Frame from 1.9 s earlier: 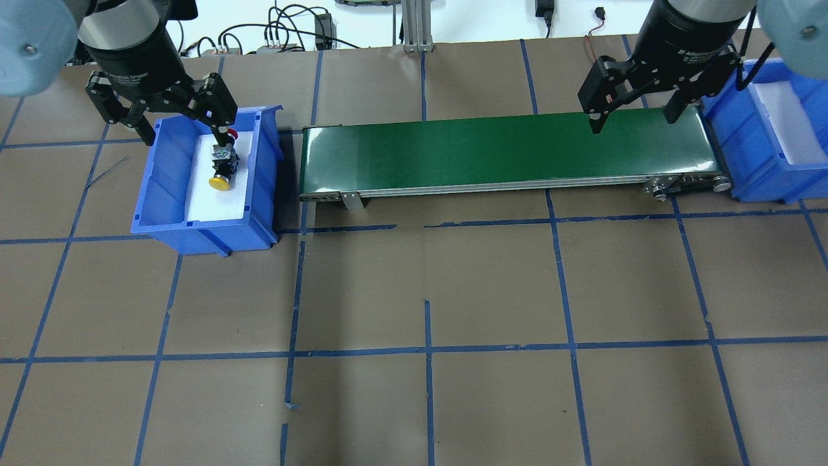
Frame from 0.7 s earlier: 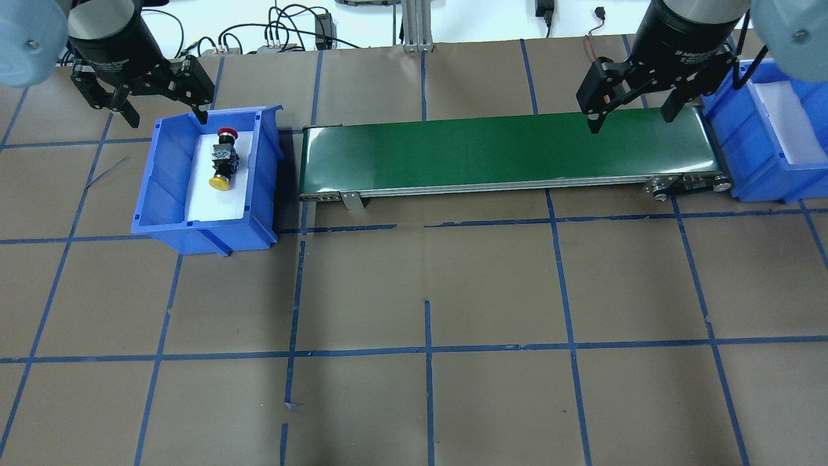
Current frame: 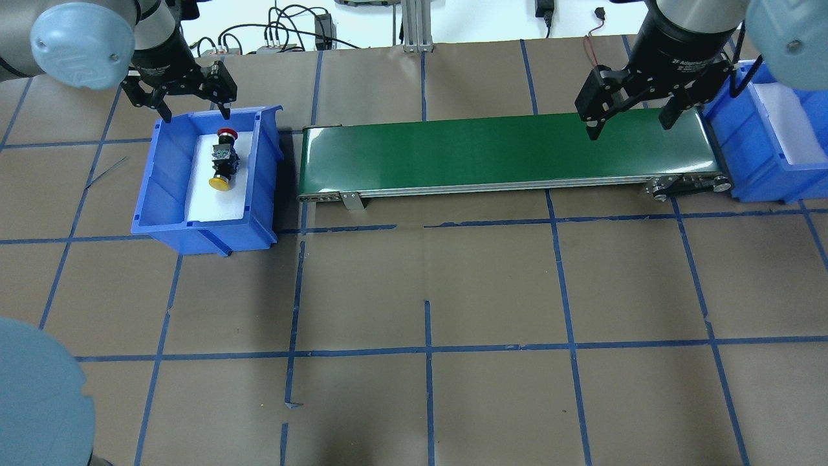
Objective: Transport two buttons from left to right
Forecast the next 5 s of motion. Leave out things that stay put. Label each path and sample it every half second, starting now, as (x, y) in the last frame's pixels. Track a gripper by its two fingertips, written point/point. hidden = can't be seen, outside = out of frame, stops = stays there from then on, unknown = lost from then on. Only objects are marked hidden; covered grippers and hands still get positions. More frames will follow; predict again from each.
red push button: (225, 144) (225, 144) (225, 144) (225, 144) (225, 144) (220, 139) (210, 131) (207, 117) (254, 113) (314, 124) (326, 133)
robot's left gripper: (173, 114)/(226, 111) (166, 122)/(215, 122) (183, 131)/(228, 131) (193, 144)/(236, 144) (199, 149)/(239, 149) (214, 153)/(236, 153) (204, 137)/(225, 137) (195, 113)/(218, 112) (270, 116)/(294, 113) (306, 128)/(328, 125) (315, 139)/(335, 136)

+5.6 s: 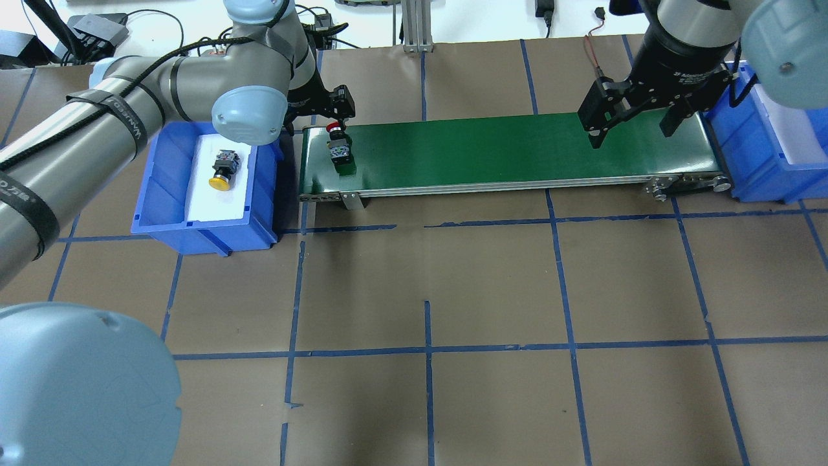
red push button: (339, 144) (346, 144) (353, 144) (357, 144) (368, 143) (374, 142) (381, 142) (388, 141) (394, 140) (401, 140) (410, 140)
yellow push button: (224, 171) (224, 171) (224, 171) (224, 171) (224, 171) (224, 171) (221, 168) (207, 156) (185, 138) (171, 121) (220, 112)
robot's left gripper: (293, 131)/(339, 126) (230, 113)/(279, 110) (180, 123)/(226, 123) (196, 139)/(226, 139) (208, 153)/(236, 152) (214, 164)/(242, 164) (217, 163)/(236, 162) (205, 153)/(224, 152) (177, 129)/(199, 129) (159, 98)/(183, 98) (206, 95)/(230, 94)

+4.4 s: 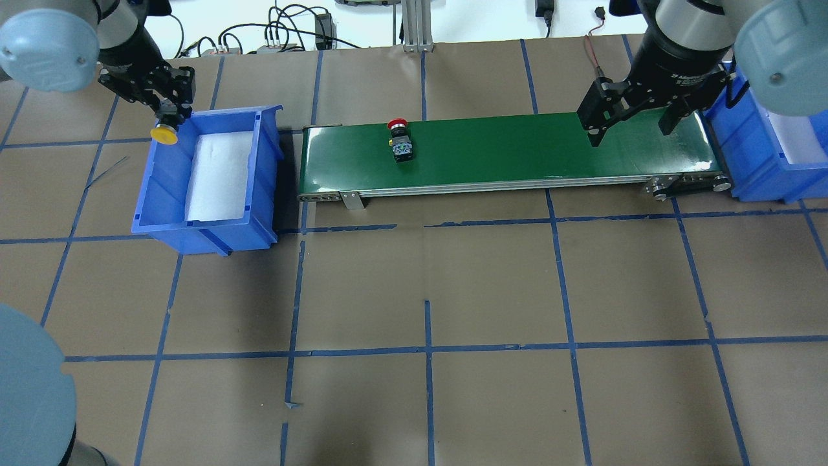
red push button: (400, 140) (409, 140) (418, 140) (426, 139) (433, 139) (441, 138) (449, 138) (456, 138) (464, 137) (471, 137) (478, 136)
yellow push button: (166, 122) (214, 113) (254, 112) (275, 127) (295, 141) (304, 146) (309, 149) (315, 151) (323, 151) (330, 151) (337, 151)
robot's left gripper: (158, 100)/(181, 100) (200, 95)/(224, 94) (256, 109)/(277, 107) (284, 135)/(305, 134) (291, 140)/(311, 138) (294, 139)/(313, 137) (297, 138)/(317, 136) (288, 138)/(329, 133) (241, 115)/(288, 111) (182, 98)/(237, 93) (126, 89)/(195, 84)
robot's right gripper: (595, 141)/(660, 131) (594, 142)/(659, 132) (595, 142)/(660, 132) (595, 142)/(660, 132) (595, 141)/(660, 130) (594, 143)/(659, 132) (594, 146)/(658, 136) (589, 143)/(652, 134) (566, 150)/(621, 144) (509, 136)/(557, 137) (491, 125)/(538, 125)

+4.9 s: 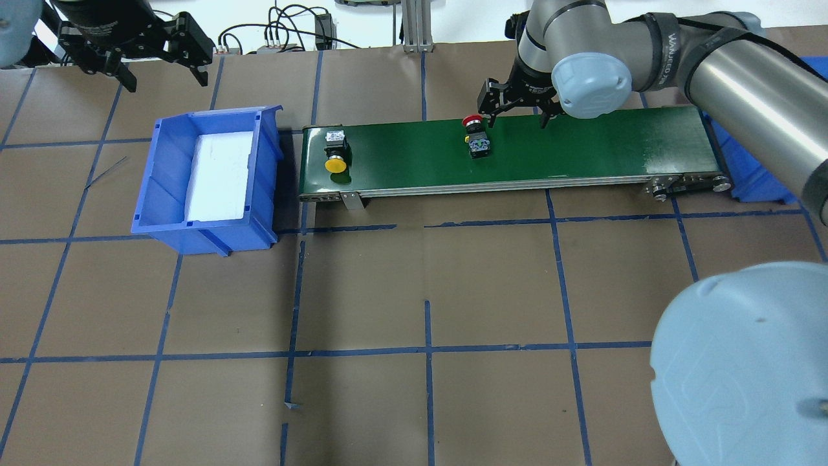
red push button: (476, 136) (483, 136) (491, 136) (498, 136) (514, 130) (573, 119) (665, 106) (765, 94) (814, 88) (800, 93) (785, 100)
yellow push button: (335, 151) (341, 151) (349, 151) (357, 150) (364, 150) (371, 150) (378, 149) (385, 149) (394, 149) (402, 148) (408, 148)
robot's left gripper: (139, 87)/(204, 81) (115, 97)/(186, 91) (124, 141)/(195, 134) (137, 139)/(207, 133) (148, 144)/(214, 138) (150, 140)/(215, 134) (156, 140)/(221, 131) (159, 143)/(224, 134) (169, 144)/(232, 132) (167, 142)/(231, 130) (166, 137)/(229, 124)
robot's right gripper: (494, 125)/(541, 126) (481, 129)/(527, 129) (478, 136)/(522, 135) (483, 141)/(522, 139) (502, 140)/(521, 137) (557, 122)/(576, 118) (671, 111)/(690, 104) (794, 108)/(813, 98) (825, 98)/outside (803, 102)/(820, 93) (783, 108)/(799, 100)

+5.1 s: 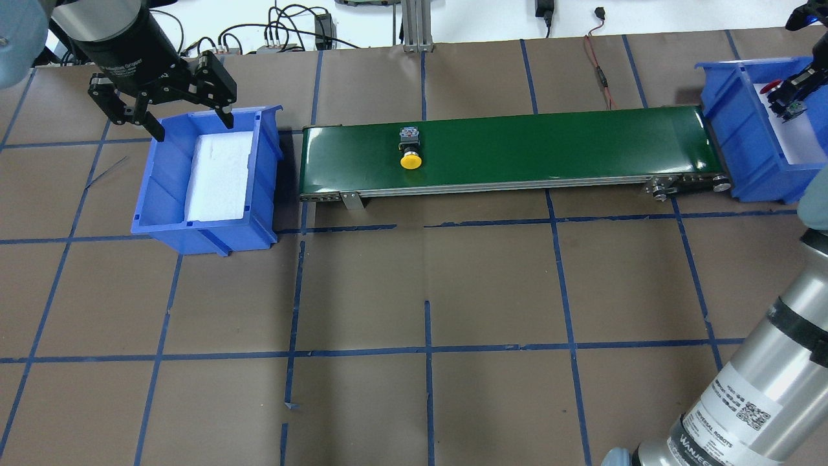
yellow push button: (410, 148) (417, 148) (425, 147) (432, 147) (440, 146) (446, 146) (452, 146) (460, 145) (468, 145) (475, 145) (481, 145)
robot's right gripper: (782, 107)/(798, 99) (777, 107)/(792, 100) (775, 109)/(794, 100) (771, 107)/(802, 91) (778, 64)/(812, 45) (674, 31)/(712, 13) (554, 61)/(594, 54) (499, 95)/(540, 94) (476, 121)/(517, 119) (473, 135)/(514, 134) (472, 136)/(510, 136)

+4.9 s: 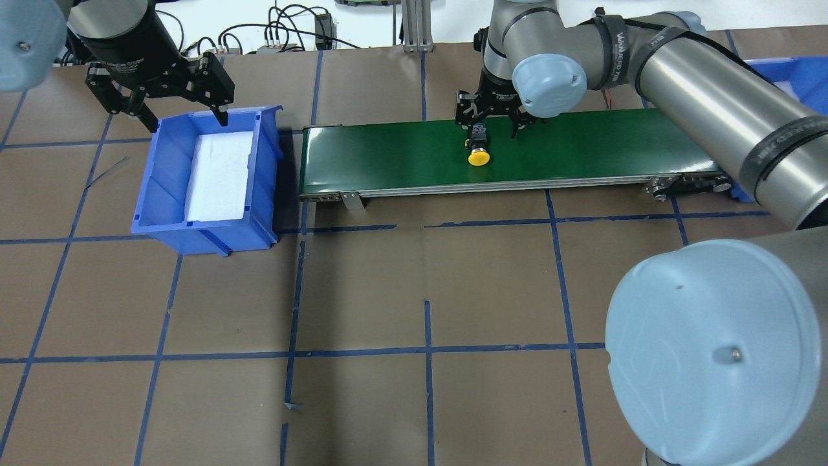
yellow push button: (479, 145) (487, 144) (493, 144) (520, 134) (631, 113) (754, 110) (822, 117) (817, 128) (806, 133) (796, 138) (791, 141)
robot's right gripper: (472, 136)/(512, 136) (472, 134)/(510, 134) (477, 134)/(507, 133) (502, 127)/(521, 125) (609, 103)/(628, 97) (743, 97)/(762, 88) (819, 107)/outside (801, 124)/(817, 115) (789, 125)/(804, 117) (773, 131)/(788, 123) (771, 131)/(787, 123)

